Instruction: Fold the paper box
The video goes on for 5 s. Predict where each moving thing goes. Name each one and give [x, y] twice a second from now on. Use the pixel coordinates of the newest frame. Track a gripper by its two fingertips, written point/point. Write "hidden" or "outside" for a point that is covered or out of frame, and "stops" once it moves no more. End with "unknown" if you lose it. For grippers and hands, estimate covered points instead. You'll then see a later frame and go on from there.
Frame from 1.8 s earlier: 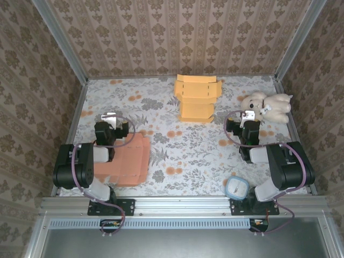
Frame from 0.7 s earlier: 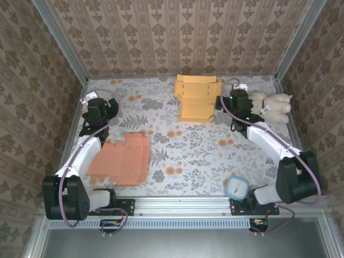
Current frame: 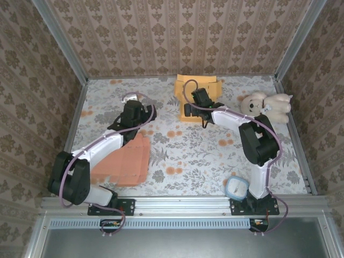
yellow paper box: [197, 97] [197, 97] [198, 105] [196, 113] [192, 123] [192, 123] [192, 123] [193, 125] [192, 128] [192, 130] [191, 132]
robot's left gripper: [132, 113]/[150, 108] [137, 114]/[154, 110] [139, 115]/[156, 111] [145, 117]/[162, 114] [152, 120]/[167, 118] [158, 115]/[171, 113] [164, 113]/[168, 113] [167, 112]/[167, 112] [160, 112]/[160, 112] [165, 112]/[165, 112] [168, 113]/[168, 113]
robot's right gripper: [189, 109]/[207, 107] [188, 114]/[204, 113] [190, 125]/[205, 123] [189, 145]/[203, 141] [188, 144]/[203, 140] [191, 144]/[206, 140] [194, 143]/[209, 139] [190, 138]/[207, 133] [187, 113]/[197, 100] [195, 106]/[198, 94] [207, 112]/[208, 103]

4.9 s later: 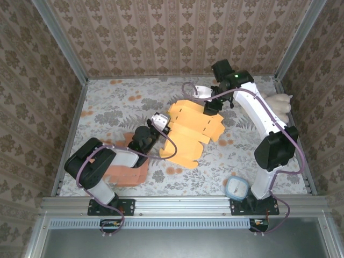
robot's left gripper: [168, 113]/[168, 113] [168, 113]/[169, 113] [169, 114]/[169, 114] [169, 114]/[169, 114] [169, 114]/[169, 114] [159, 111]/[168, 114] [162, 111]/[169, 114] [174, 116]/[178, 117] [170, 113]/[173, 112] [174, 114]/[178, 114] [178, 119]/[181, 119]
robot's right gripper: [204, 111]/[205, 102] [208, 116]/[210, 108] [209, 118]/[210, 112] [208, 116]/[209, 113] [208, 115]/[208, 114] [211, 113]/[211, 113] [214, 111]/[214, 111] [212, 113]/[212, 113] stops

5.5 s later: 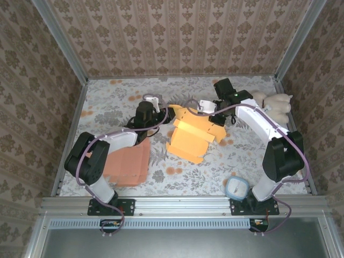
robot's left gripper: [172, 111]/[174, 111] [177, 111]/[180, 110] [177, 110]/[180, 109] [170, 115]/[172, 114] [178, 116]/[181, 115] [169, 118]/[172, 118] [153, 120]/[157, 120] [147, 122]/[152, 123] [154, 121]/[158, 122] [159, 121]/[163, 123] [163, 122]/[167, 124]
robot's right gripper: [210, 119]/[210, 119] [207, 113]/[207, 113] [204, 114]/[204, 114] [203, 115]/[203, 115] [203, 115]/[203, 115] [204, 113]/[204, 113] [199, 112]/[199, 112] [193, 109]/[193, 109] stops

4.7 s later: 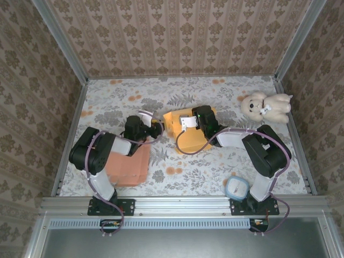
robot's left gripper: [160, 121]/[165, 123] [167, 123]/[170, 125] [168, 122]/[172, 124] [170, 122]/[174, 124] [174, 122]/[178, 124] [174, 120]/[179, 122] [171, 119]/[177, 121] [174, 119]/[178, 120] stops
robot's right gripper: [195, 110]/[195, 109] [195, 110]/[195, 110] [196, 110]/[196, 109] [197, 109]/[197, 109] [198, 109]/[198, 109] [198, 109]/[198, 109] [198, 110]/[198, 109] [197, 109]/[197, 109] [198, 110]/[198, 110] [197, 110]/[197, 110] [194, 118]/[196, 112]

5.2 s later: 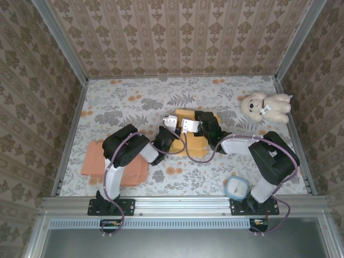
yellow paper box: [194, 132] [190, 134] [190, 136] [190, 137] [189, 137] [188, 137] [187, 137] [187, 137] [189, 137] [187, 137] [186, 137]

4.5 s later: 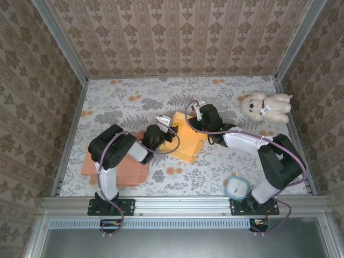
robot's left gripper: [169, 121]/[176, 124] [176, 118]/[176, 118] [174, 120]/[175, 120] [171, 122]/[171, 122] [171, 122]/[171, 123] [170, 123]/[171, 123] stops
robot's right gripper: [191, 120]/[198, 117] [191, 120]/[198, 117] [193, 120]/[202, 117] [194, 117]/[204, 117] [190, 120]/[199, 121] [188, 121]/[196, 123] [197, 125]/[206, 126] [202, 129]/[212, 130] [199, 130]/[209, 131] [192, 131]/[201, 132] [190, 133]/[198, 132]

